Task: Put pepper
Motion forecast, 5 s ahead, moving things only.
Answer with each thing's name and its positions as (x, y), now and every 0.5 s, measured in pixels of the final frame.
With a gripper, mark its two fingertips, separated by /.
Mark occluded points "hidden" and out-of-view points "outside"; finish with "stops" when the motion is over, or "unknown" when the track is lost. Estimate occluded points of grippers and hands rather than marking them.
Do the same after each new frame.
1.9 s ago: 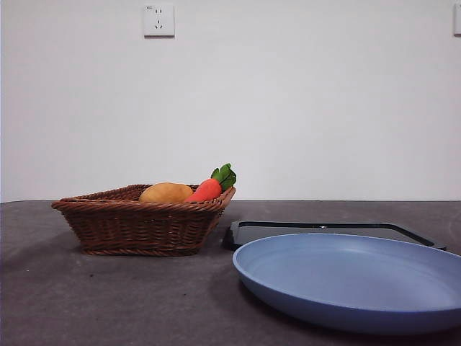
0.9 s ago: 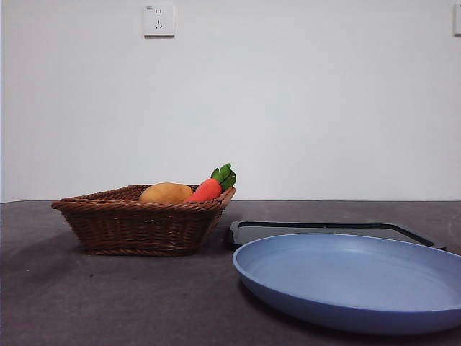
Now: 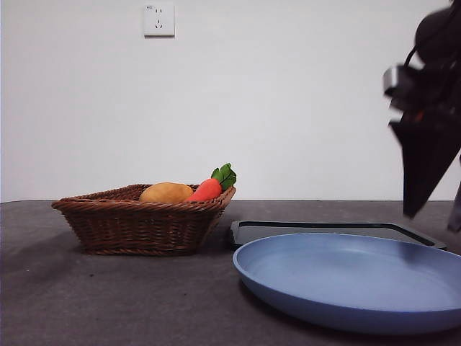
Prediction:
blue plate: (357, 283) (357, 283) (356, 277) (369, 173) (377, 111) (377, 110) (377, 110) (377, 109) (325, 142) (285, 166) (290, 172)
green pepper: hidden hidden hidden hidden hidden hidden hidden (148, 176) (204, 138) (251, 147) (262, 157)
left gripper: outside outside outside outside (115, 182)/(155, 174) (120, 224)/(158, 218) (130, 226)/(151, 222) (133, 186)/(153, 184) (187, 142)/(211, 139) (232, 155)/(256, 155) (240, 143)/(270, 133)
right gripper: (409, 217)/(452, 231) (416, 262)/(434, 267) (424, 254)/(429, 256) (442, 149)/(447, 152) (453, 86)/(458, 89) (454, 85)/(460, 88) (454, 85)/(460, 88) (453, 84)/(458, 87) (400, 130)/(405, 133) (362, 163)/(367, 166) (369, 168)/(373, 171)

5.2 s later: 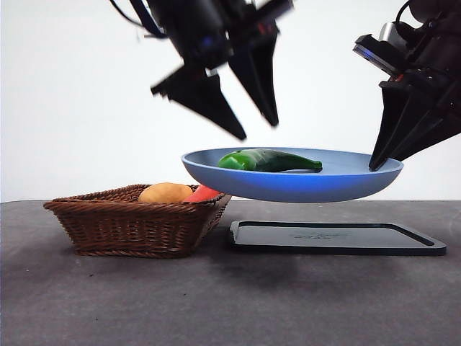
blue plate: (292, 174) (322, 175) (328, 220) (326, 224) stops
green pepper: (267, 161) (301, 166) (313, 214) (312, 217) stops
right gripper: (371, 169)/(375, 172) (395, 170)/(400, 173) (392, 215)/(396, 218) (385, 203)/(404, 211) (391, 151)/(413, 159) outside outside outside outside outside outside

